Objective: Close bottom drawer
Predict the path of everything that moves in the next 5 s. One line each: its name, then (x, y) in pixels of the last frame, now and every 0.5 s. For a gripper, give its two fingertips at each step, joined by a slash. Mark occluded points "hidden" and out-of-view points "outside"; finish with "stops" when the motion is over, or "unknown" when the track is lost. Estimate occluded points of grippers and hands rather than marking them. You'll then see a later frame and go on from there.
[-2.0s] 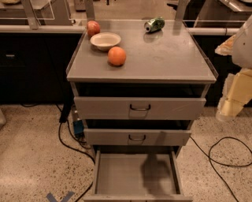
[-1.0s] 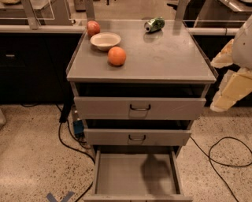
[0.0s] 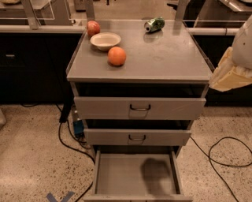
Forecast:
robot gripper: (210, 80)/(211, 86) (209, 91)/(210, 97) (205, 107)/(206, 113) (199, 122)/(200, 128) (194, 137)/(196, 141) (194, 141)/(195, 146) (190, 152)/(191, 157) (184, 164)/(186, 169) (182, 172)/(183, 176) (180, 179)/(181, 183) (178, 184)/(179, 188)

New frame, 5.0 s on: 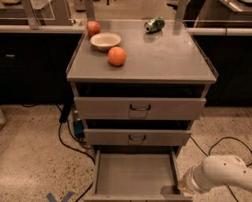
robot gripper: (178, 184)/(179, 188) (176, 189)/(178, 193) (177, 200)/(178, 200) (176, 200)/(178, 200) (174, 200)/(176, 200) (171, 200)/(172, 200) (171, 200)/(172, 200) (170, 200)/(172, 200) (169, 200)/(171, 200) (168, 194)/(168, 199) (168, 193)/(168, 198)

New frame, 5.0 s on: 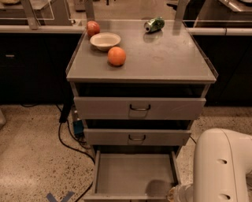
gray drawer with black handle: (137, 178) (137, 178) (136, 177) (136, 176) (136, 174) (136, 170) (136, 170) (136, 170) (136, 170) (136, 169) (136, 164)
robot gripper: (168, 193)/(168, 198) (168, 198)/(168, 200) (167, 198)/(167, 200) (164, 196)/(165, 200) (161, 191)/(162, 195) (161, 186)/(161, 190) (161, 187)/(162, 191) (166, 188)/(166, 192) (166, 187)/(166, 191) (165, 184)/(165, 189) (162, 178)/(162, 182)

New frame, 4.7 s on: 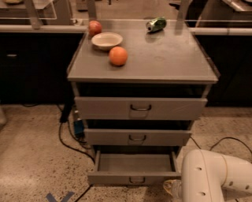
gray drawer with black handle: (136, 167) (136, 162) (135, 160) (135, 158) (135, 157) stops
robot gripper: (164, 182)/(164, 187) (161, 175)/(161, 180) (161, 171)/(161, 175) (161, 168)/(162, 172) (158, 163)/(158, 167) (155, 159)/(155, 163) (155, 159)/(156, 163) (167, 159)/(168, 163) (171, 161)/(172, 165) (168, 159)/(169, 163) (170, 156)/(170, 160)

